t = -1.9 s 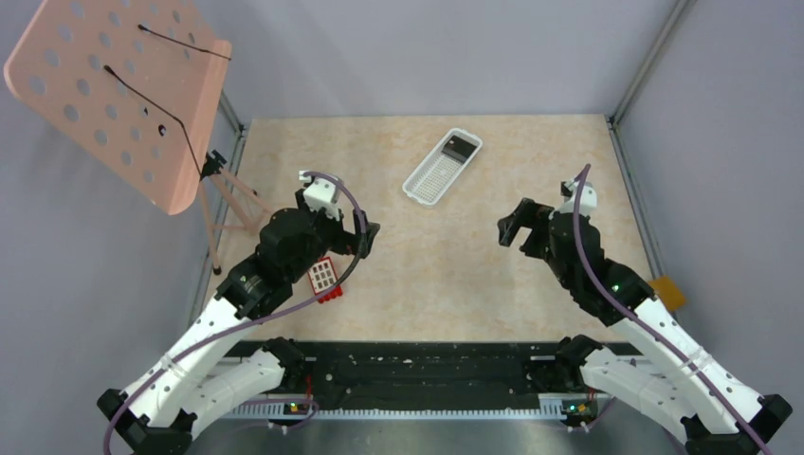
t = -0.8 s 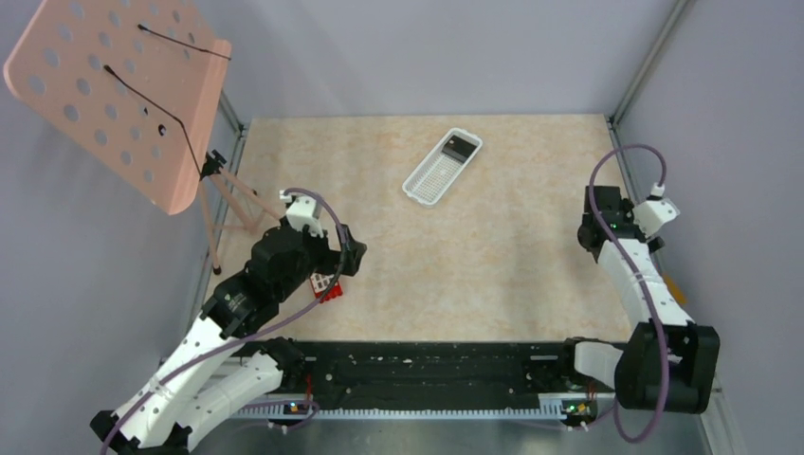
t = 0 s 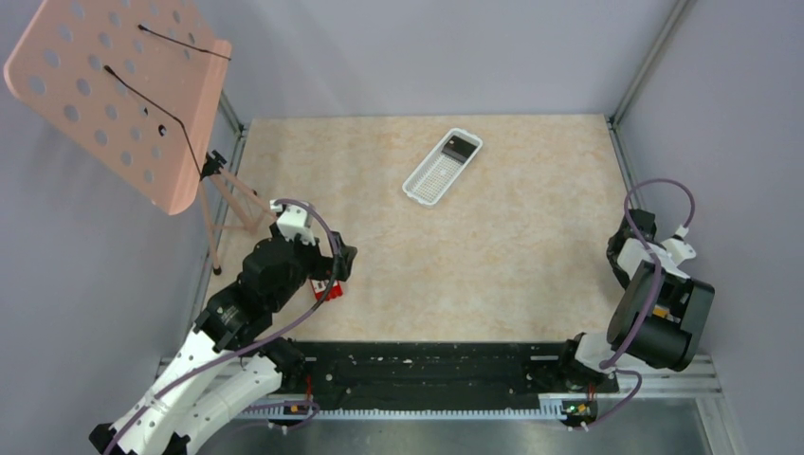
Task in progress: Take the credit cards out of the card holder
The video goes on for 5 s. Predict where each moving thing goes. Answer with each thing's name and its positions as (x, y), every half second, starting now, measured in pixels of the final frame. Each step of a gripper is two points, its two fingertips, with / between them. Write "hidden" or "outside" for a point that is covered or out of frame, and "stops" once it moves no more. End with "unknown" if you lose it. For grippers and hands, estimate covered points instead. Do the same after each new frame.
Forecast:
robot's right gripper: (629, 280)/(640, 299) (632, 286)/(643, 305) (635, 294)/(644, 308) (634, 280)/(634, 280) (631, 269)/(639, 276) (636, 244)/(646, 248) (638, 267)/(651, 265) (635, 289)/(654, 284) (645, 301)/(664, 296) (659, 295)/(659, 295) (613, 210)/(613, 210)

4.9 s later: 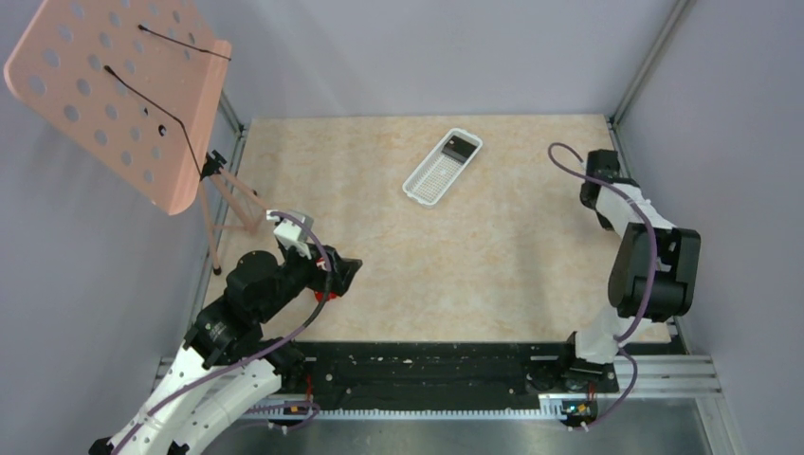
orange card holder: hidden hidden (456, 266) (455, 268) (454, 270) (455, 270) (450, 273) (445, 275) (445, 280) (446, 290) (448, 293)
robot's left gripper: (329, 249)/(360, 261) (322, 247)/(355, 256) (315, 247)/(350, 253) (321, 253)/(354, 257) (363, 279)/(388, 280) (380, 288)/(403, 286) (404, 292)/(424, 291) (427, 291)/(437, 290) (434, 300)/(437, 300) (425, 291)/(441, 290) (429, 295)/(445, 295)
robot's right gripper: (631, 229)/(631, 229) (526, 202)/(526, 202) (463, 258)/(463, 257) (449, 291)/(461, 283) (452, 267)/(463, 264) (459, 262)/(473, 260) (456, 270)/(467, 268) (449, 284)/(457, 284) (453, 282)/(453, 282) (455, 293)/(455, 293) (458, 297)/(458, 297)

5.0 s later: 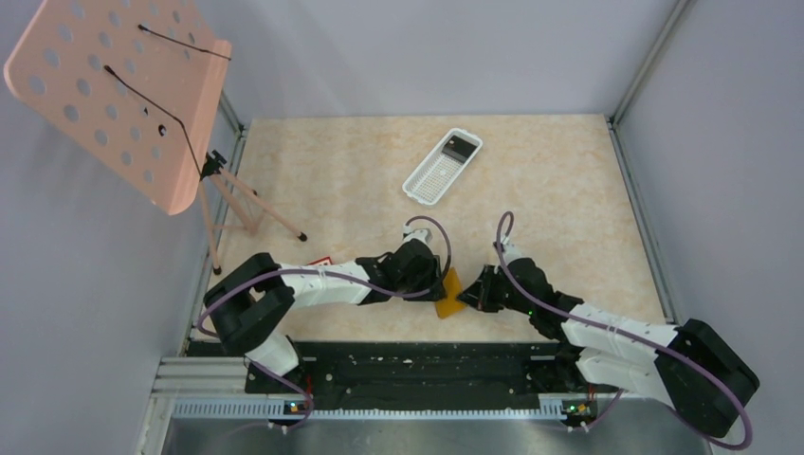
robot's left gripper: (430, 295)/(446, 295) (431, 296)/(444, 296) (430, 294)/(442, 294) (424, 296)/(426, 296) (446, 289)/(455, 289) (439, 291)/(449, 291) (445, 292)/(447, 292) (435, 295)/(435, 295) (426, 303)/(426, 303) (430, 298)/(430, 298) (431, 295)/(431, 295)
robot's right gripper: (458, 297)/(458, 297) (458, 298)/(458, 298) (460, 298)/(460, 298) (461, 297)/(461, 297) (460, 297)/(460, 297) (461, 298)/(461, 298) (462, 299)/(462, 299) (465, 297)/(465, 297) (465, 289)/(480, 289) (449, 299)/(477, 294) (441, 302)/(470, 294)

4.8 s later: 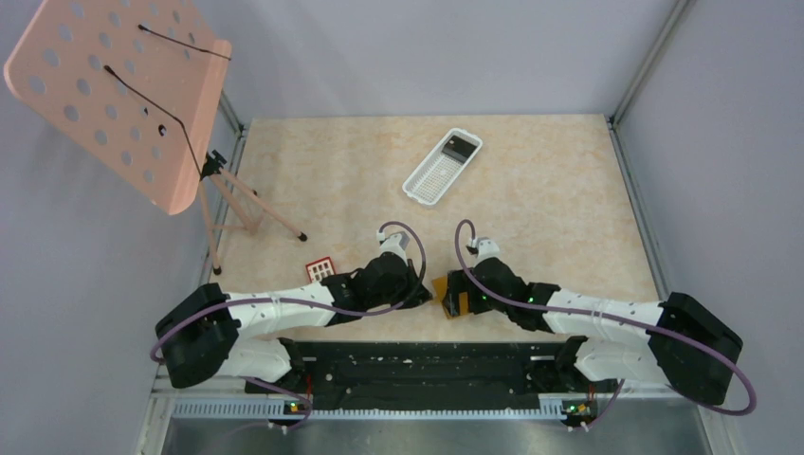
robot's left gripper: (431, 296)/(431, 296) (430, 295)/(430, 295) (422, 296)/(422, 296) (413, 300)/(413, 300) (412, 301)/(412, 301) (417, 299)/(417, 299) (421, 295)/(421, 295) (419, 296)/(419, 296) (412, 302)/(412, 302) stops
robot's right gripper: (444, 301)/(473, 294) (445, 300)/(473, 293) (452, 291)/(480, 286) (468, 278)/(496, 277) (472, 268)/(492, 268) (434, 281)/(449, 277) (426, 289)/(441, 285) (435, 294)/(456, 289) (437, 299)/(458, 294) (446, 293)/(463, 289) (465, 286)/(480, 284)

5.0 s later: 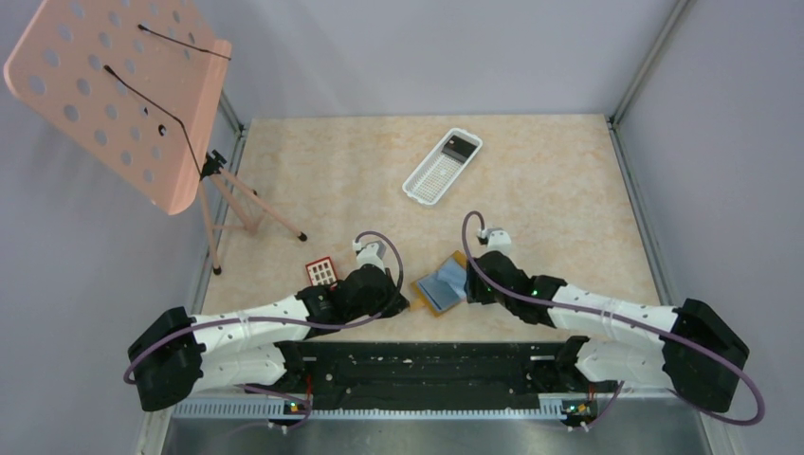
robot's right gripper: (466, 286)/(481, 284) (443, 278)/(455, 276) (428, 286)/(438, 282) (427, 294)/(438, 291) (436, 296)/(447, 293) (431, 298)/(451, 292) (431, 297)/(449, 292) (429, 300)/(450, 292) (436, 298)/(448, 294) (444, 301)/(448, 300) (442, 300)/(446, 300)

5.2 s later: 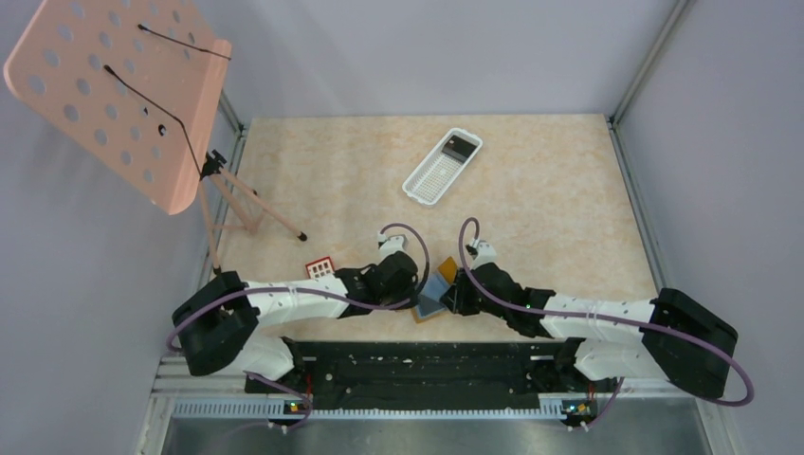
robot's left gripper: (417, 299)/(418, 299) (427, 297)/(428, 297) (435, 295)/(435, 295) (444, 286)/(444, 286) (450, 274)/(451, 274) (445, 268)/(445, 268) (430, 262)/(432, 262) (413, 293)/(420, 292) (420, 305)/(427, 302) (429, 310)/(433, 308) (427, 311)/(427, 311)
robot's right gripper: (441, 299)/(445, 298) (439, 299)/(448, 299) (446, 292)/(462, 291) (456, 291)/(471, 289) (457, 291)/(470, 288) (445, 298)/(463, 292) (436, 297)/(458, 290) stops

